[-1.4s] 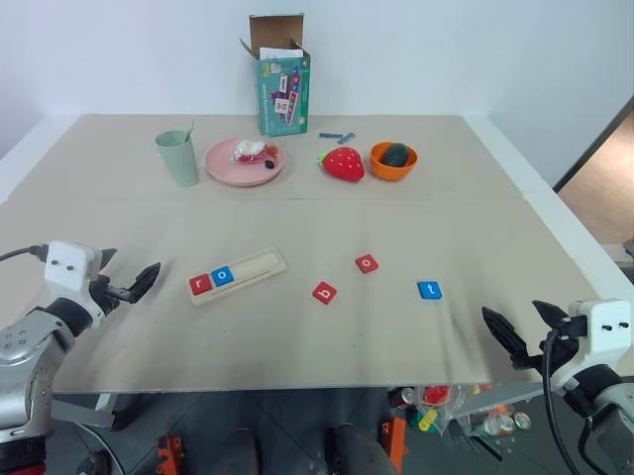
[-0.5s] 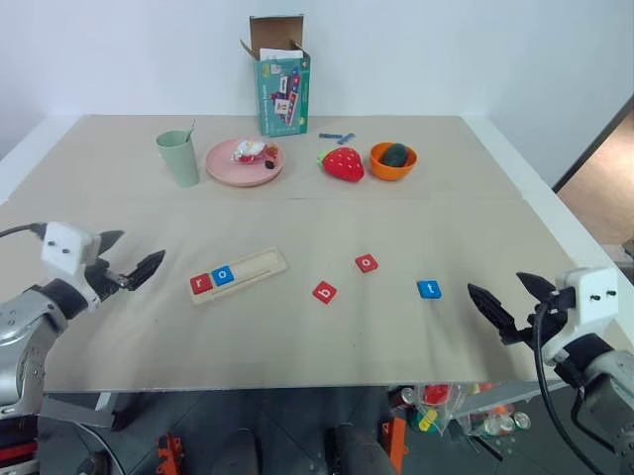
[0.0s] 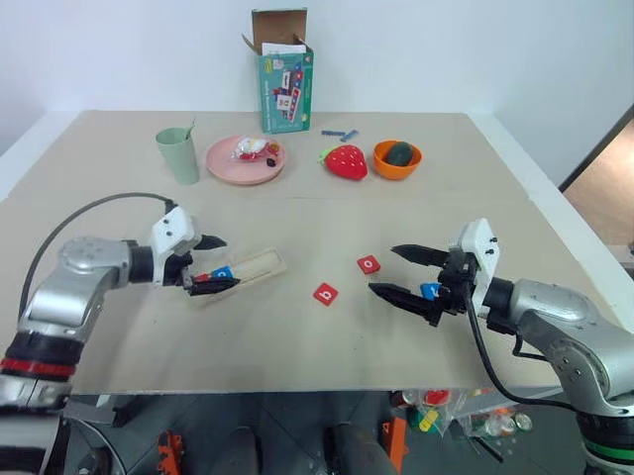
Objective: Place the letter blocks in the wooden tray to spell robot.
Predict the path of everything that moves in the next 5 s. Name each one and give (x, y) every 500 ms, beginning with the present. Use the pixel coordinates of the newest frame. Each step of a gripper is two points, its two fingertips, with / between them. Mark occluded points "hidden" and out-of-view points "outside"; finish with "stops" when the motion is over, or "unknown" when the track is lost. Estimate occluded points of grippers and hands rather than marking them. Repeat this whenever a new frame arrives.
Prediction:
wooden tray: (238, 276) (237, 276) (237, 276) (236, 276) (233, 274) (235, 283) (251, 305) (279, 307) (289, 305) stops
red letter r block: (200, 284) (200, 284) (199, 285) (198, 285) (196, 283) (196, 289) (212, 303) (241, 302) (251, 300) stops
blue letter o block: (222, 276) (221, 276) (221, 276) (220, 276) (217, 274) (218, 283) (234, 301) (263, 302) (272, 300) stops
red letter b block: (325, 294) (324, 294) (323, 293) (323, 293) (322, 292) (322, 292) (326, 292) (340, 291) (347, 289) stops
left gripper: (227, 243)/(241, 280) (231, 248)/(247, 281) (236, 252)/(253, 283) (236, 255)/(252, 284) (234, 255)/(249, 282) (240, 264)/(249, 295) (262, 286)/(263, 321) (290, 288)/(289, 324) (299, 286)/(298, 323) (298, 284)/(298, 323) (294, 240)/(295, 283)
right gripper: (390, 249)/(369, 284) (385, 247)/(363, 282) (380, 244)/(357, 280) (380, 243)/(355, 279) (381, 243)/(356, 277) (384, 241)/(358, 276) (387, 240)/(361, 274) (389, 243)/(363, 276) (389, 244)/(364, 276) (390, 242)/(365, 275) (380, 240)/(366, 281)

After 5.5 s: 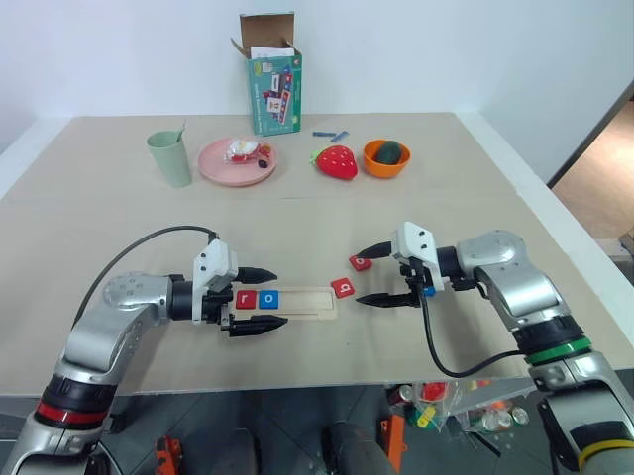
red letter b block: (342, 287) (340, 286) (340, 286) (340, 286) (340, 286) (340, 286) (340, 286) (339, 286) (343, 286) (348, 286) (359, 288)
left gripper: (278, 277)/(288, 320) (270, 272)/(287, 313) (270, 271)/(289, 311) (273, 271)/(293, 311) (273, 271)/(294, 311) (271, 271)/(291, 310) (266, 258)/(289, 296) (267, 268)/(288, 307) (267, 270)/(288, 309) stops
right gripper: (356, 256)/(355, 300) (338, 261)/(340, 301) (333, 265)/(336, 304) (333, 266)/(335, 304) (333, 261)/(333, 300) (333, 234)/(328, 271) (353, 230)/(327, 260) (357, 253)/(323, 269) (357, 260)/(320, 274) (357, 265)/(320, 277) (361, 273)/(333, 279)

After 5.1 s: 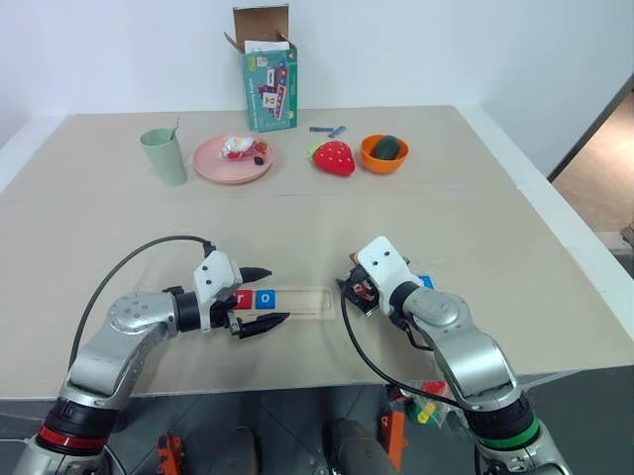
red letter b block: (362, 289) (355, 288) (359, 289) (380, 284) (389, 273) (382, 273) (377, 274) (377, 274) (377, 274) (377, 272) (365, 271)
left gripper: (272, 273)/(290, 314) (274, 274)/(290, 316) (272, 275)/(288, 316) (272, 276)/(288, 318) (275, 278)/(289, 321) (276, 280)/(289, 323) (277, 282)/(290, 326) (277, 286)/(291, 330) (280, 279)/(295, 323) stops
right gripper: (363, 274)/(336, 280) (363, 276)/(341, 287) (365, 278)/(346, 290) (387, 277)/(367, 284) (399, 269)/(377, 273) (395, 260)/(370, 273) (391, 248)/(366, 275) (384, 248)/(367, 280) (379, 259)/(369, 280) (379, 264)/(369, 280) (371, 263)/(356, 278)

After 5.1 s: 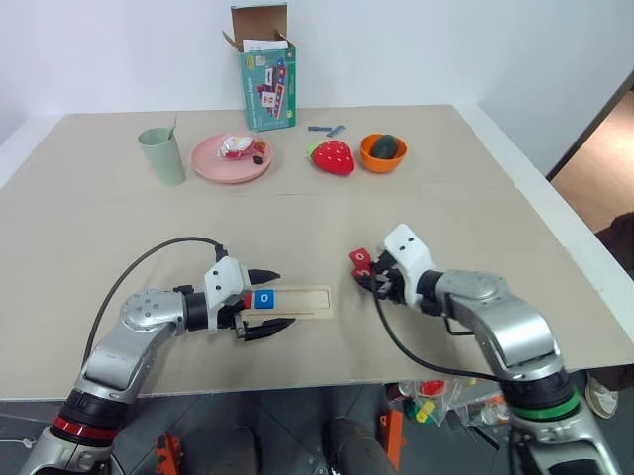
red letter b block: (363, 271) (363, 283) (361, 284) (361, 285) (363, 285) (363, 285) (362, 286) (345, 276) (318, 278) (297, 287) (284, 293)
left gripper: (281, 276)/(296, 319) (288, 280)/(300, 325) (290, 282)/(302, 327) (294, 289)/(303, 337) (291, 291)/(299, 340) (285, 294)/(295, 340) (283, 294)/(293, 341) (276, 280)/(289, 324) (255, 273)/(272, 311) (244, 274)/(262, 311) (243, 275)/(260, 314)
right gripper: (369, 263)/(354, 278) (371, 276)/(354, 288) (379, 269)/(350, 288) (380, 253)/(363, 288) (366, 261)/(359, 301) (358, 265)/(355, 305) (355, 275)/(352, 296) (339, 267)/(332, 285) (311, 268)/(303, 287) (289, 278)/(284, 297) (275, 283)/(272, 303)

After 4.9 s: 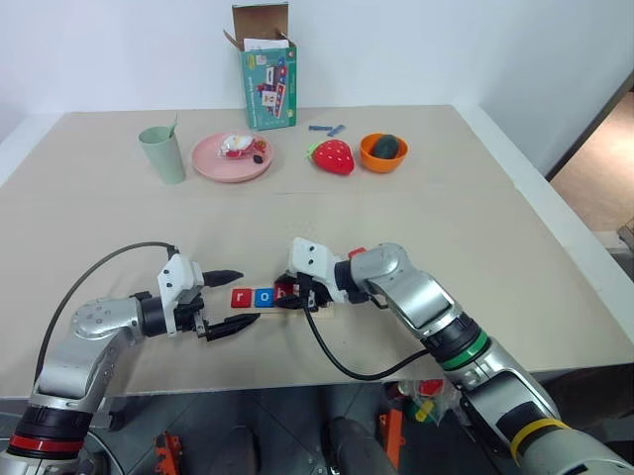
left gripper: (244, 275)/(261, 314) (240, 275)/(258, 314) (242, 273)/(260, 312) (244, 271)/(261, 311) (244, 272)/(261, 312) (248, 274)/(263, 316) (256, 280)/(266, 325) (270, 272)/(282, 315) (284, 263)/(298, 306) (292, 258)/(308, 301) (292, 260)/(307, 305)
right gripper: (275, 282)/(272, 302) (275, 287)/(272, 308) (279, 285)/(276, 305) (278, 285)/(275, 305) (275, 285)/(273, 305) (281, 269)/(275, 294) (300, 231)/(282, 267) (327, 236)/(304, 265) (354, 242)/(325, 263) (368, 248)/(342, 260) (369, 255)/(350, 266)

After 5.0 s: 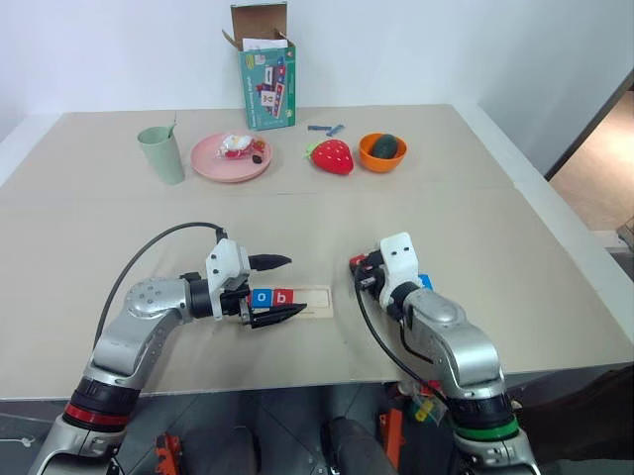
red letter o block: (361, 263) (358, 280) (352, 290) (353, 291) (353, 291) (353, 291) (355, 288) (358, 283) (343, 280) (322, 285) (310, 289)
left gripper: (292, 260)/(307, 305) (292, 264)/(307, 309) (294, 267)/(307, 312) (292, 268)/(305, 312) (289, 270)/(303, 315) (286, 271)/(301, 317) (284, 269)/(300, 314) (285, 270)/(300, 315) (273, 266)/(289, 309) (259, 261)/(274, 303) (255, 260)/(268, 303)
right gripper: (369, 255)/(350, 266) (367, 272)/(348, 284) (365, 274)/(343, 290) (383, 252)/(350, 278) (364, 262)/(349, 297) (347, 270)/(348, 312) (347, 279)/(347, 300) (350, 273)/(349, 293) (334, 270)/(333, 291) (313, 275)/(311, 296) (302, 278)/(299, 299)

